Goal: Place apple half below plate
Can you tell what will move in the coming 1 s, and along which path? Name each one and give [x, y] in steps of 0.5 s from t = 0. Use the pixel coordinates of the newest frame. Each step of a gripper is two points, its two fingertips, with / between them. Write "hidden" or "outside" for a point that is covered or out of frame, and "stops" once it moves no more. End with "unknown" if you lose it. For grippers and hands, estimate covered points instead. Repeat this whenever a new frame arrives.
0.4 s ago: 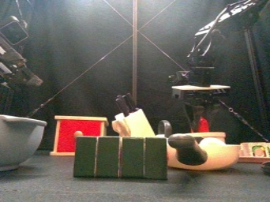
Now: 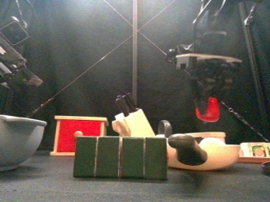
red apple half: [208, 110] [248, 110] [268, 148]
robot's right gripper: [198, 107]/[212, 107] [238, 110]/[249, 106] [249, 129]/[264, 120]

